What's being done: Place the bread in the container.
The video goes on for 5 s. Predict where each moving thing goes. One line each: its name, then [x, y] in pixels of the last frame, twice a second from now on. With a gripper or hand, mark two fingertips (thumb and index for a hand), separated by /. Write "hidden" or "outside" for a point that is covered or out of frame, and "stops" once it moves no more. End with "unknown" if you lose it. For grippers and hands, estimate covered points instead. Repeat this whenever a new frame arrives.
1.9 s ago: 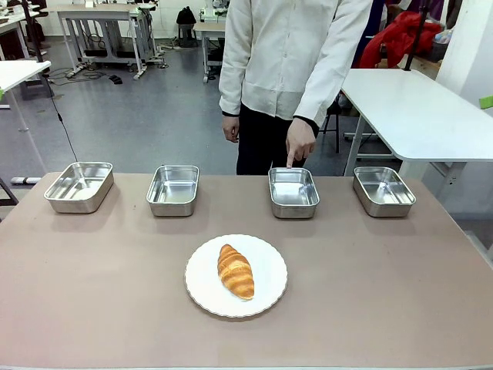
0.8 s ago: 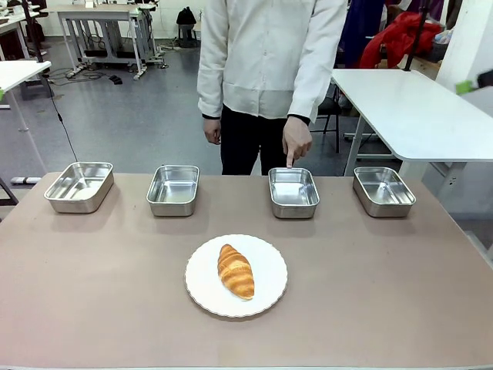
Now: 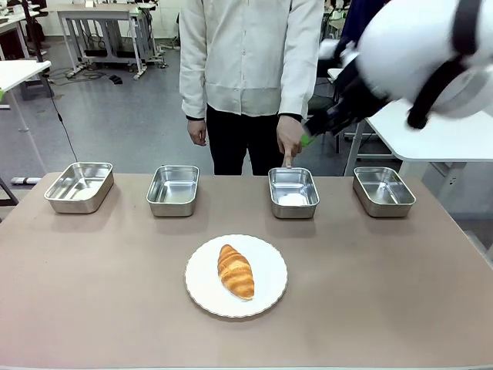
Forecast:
robot's right gripper: [328, 139]/[300, 146] [303, 193]/[270, 203] [305, 193]/[271, 202] [283, 208]/[249, 219] [257, 233]/[222, 243] [251, 249]/[216, 260] [253, 258]/[217, 269] [252, 265]/[217, 276] [251, 271]/[218, 283] [246, 275]/[228, 282] [244, 273]/[230, 279]

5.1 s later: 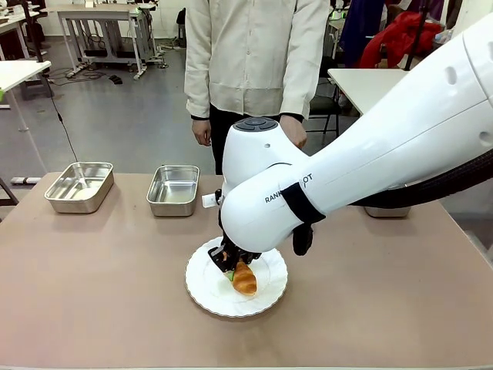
golden croissant: [240, 271] [243, 249] [262, 178] [293, 149] [297, 167] [296, 179] [295, 184] [294, 193] stops
human hand on the right: [283, 151]/[289, 167] [283, 151]/[289, 167] [282, 151]/[289, 167] [281, 151]/[288, 167] [280, 150]/[288, 166] [280, 148]/[288, 162] [280, 146]/[287, 154] [280, 145]/[286, 150] stops
robot's right gripper: [242, 274]/[231, 279] [242, 259]/[231, 263] [261, 180]/[250, 182] [296, 154]/[286, 155] [302, 178]/[293, 178] [302, 182]/[285, 183] [303, 179]/[281, 180] [307, 177]/[278, 178] [307, 177]/[278, 178] [306, 173]/[276, 174] [316, 156]/[282, 160]

